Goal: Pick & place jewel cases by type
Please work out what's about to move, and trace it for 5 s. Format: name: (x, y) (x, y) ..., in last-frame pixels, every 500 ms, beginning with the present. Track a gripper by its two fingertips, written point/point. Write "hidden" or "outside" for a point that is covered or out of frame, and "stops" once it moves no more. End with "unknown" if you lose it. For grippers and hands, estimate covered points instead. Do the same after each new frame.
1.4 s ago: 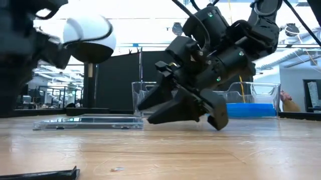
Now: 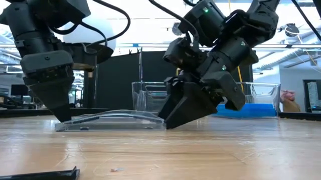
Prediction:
clear jewel case with black tray: (111, 122) (107, 108) (102, 94) (98, 80) (120, 59) (143, 38) (155, 52) (160, 89) (159, 100) (157, 106) (155, 111)
clear plastic bin: (159, 100) (159, 100) (159, 100) (159, 100) (159, 100) (159, 100) (159, 100) (159, 100) (156, 100) (154, 100) (151, 100)
left gripper: (65, 123)/(69, 121) (79, 124)/(81, 121) (93, 124)/(92, 121) (106, 124)/(103, 122) (107, 87)/(106, 82) (107, 49)/(109, 43) (102, 46)/(105, 39) (94, 64)/(97, 60) (93, 69)/(96, 65) (94, 70)/(97, 66) (95, 71)/(98, 67)
right gripper: (166, 127)/(157, 118) (156, 109)/(150, 101) (146, 90)/(143, 83) (136, 72)/(136, 66) (151, 51)/(151, 46) (166, 30)/(166, 26) (174, 41)/(173, 38) (178, 75)/(176, 73) (175, 82)/(171, 79) (171, 81)/(164, 77) (166, 81)/(158, 75)

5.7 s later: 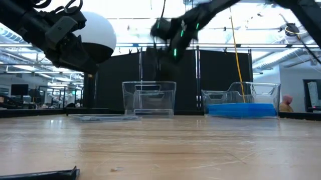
clear jewel case with black tray: (105, 118) (105, 118) (110, 120) (122, 124) (116, 127) (113, 128) (126, 127) (142, 125) (171, 135) (176, 138) (176, 136)
left gripper: (94, 74)/(97, 70) (94, 92)/(97, 88) (96, 113)/(100, 110) (104, 121)/(108, 118) (86, 94)/(90, 91) (45, 107)/(50, 105) (62, 116)/(67, 114) (94, 120)/(98, 118) (60, 129)/(64, 127) (88, 132)/(92, 129) (119, 132)/(122, 129)
right gripper: (161, 80)/(154, 76) (168, 42)/(166, 39) (197, 32)/(195, 29) (209, 41)/(207, 38) (213, 51)/(211, 47) (213, 53)/(212, 49) (217, 73)/(215, 70) (222, 98)/(220, 96) (226, 127)/(221, 123) (240, 129)/(236, 125) (260, 128)/(256, 123)

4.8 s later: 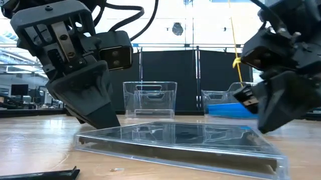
clear jewel case with black tray: (181, 141) (170, 129) (159, 116) (149, 96) (144, 79) (145, 79) (143, 77) (143, 75) (152, 76) (161, 76) (174, 81)
left gripper: (116, 133)/(118, 129) (124, 132)/(126, 128) (132, 130)/(135, 127) (139, 130)/(141, 127) (141, 130)/(144, 127) stops
right gripper: (263, 132)/(259, 128) (255, 121)/(252, 116) (247, 109)/(245, 104) (217, 98)/(216, 94) (173, 86)/(172, 82) (164, 70)/(162, 66) (164, 59)/(160, 52) (162, 49)/(157, 40) (156, 48)/(149, 34) (149, 47)/(140, 29) (159, 46)/(149, 26)

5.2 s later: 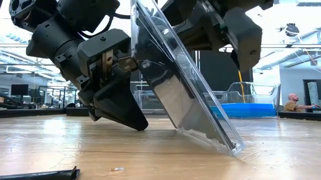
clear jewel case with black tray: (180, 82) (180, 82) (181, 82) (181, 83) (182, 83) (182, 88) (181, 100) (205, 124) (221, 138) (204, 135) (187, 114)
right gripper: (163, 45)/(153, 25) outside outside outside outside outside (143, 38)/(134, 25) (170, 28)/(162, 17) (262, 87)/(248, 78) (282, 137)/(257, 115) (257, 100)/(229, 82)

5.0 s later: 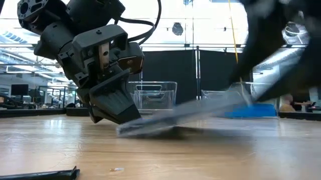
clear jewel case with black tray: (187, 114) (185, 98) (172, 79) (181, 76) (189, 17) (166, 27) (158, 69) (152, 96) (152, 101) (152, 106) (151, 109)
left gripper: (137, 129)/(142, 125) (136, 129)/(141, 125) (136, 129)/(141, 125) (130, 129)/(135, 125) (121, 74)/(125, 70) (122, 58)/(125, 53) (121, 62)/(124, 59) (112, 58)/(115, 55) (92, 39)/(92, 40) (71, 20)/(69, 24) (58, 12)/(54, 17)
right gripper: (257, 100)/(229, 82) (236, 78)/(213, 64) (177, 79)/(172, 70) (184, 84)/(181, 76) (186, 35)/(183, 30) (167, 23)/(165, 19) (160, 57)/(157, 54) (168, 71)/(166, 67) (197, 53)/(197, 47) (225, 35)/(228, 26) (243, 29)/(249, 19)

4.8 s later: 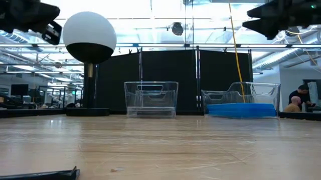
left gripper: (59, 9)/(55, 15) (56, 16)/(53, 21) (54, 21)/(51, 26) stops
right gripper: (243, 24)/(247, 13) (244, 36)/(251, 27) (245, 46)/(255, 37) stops

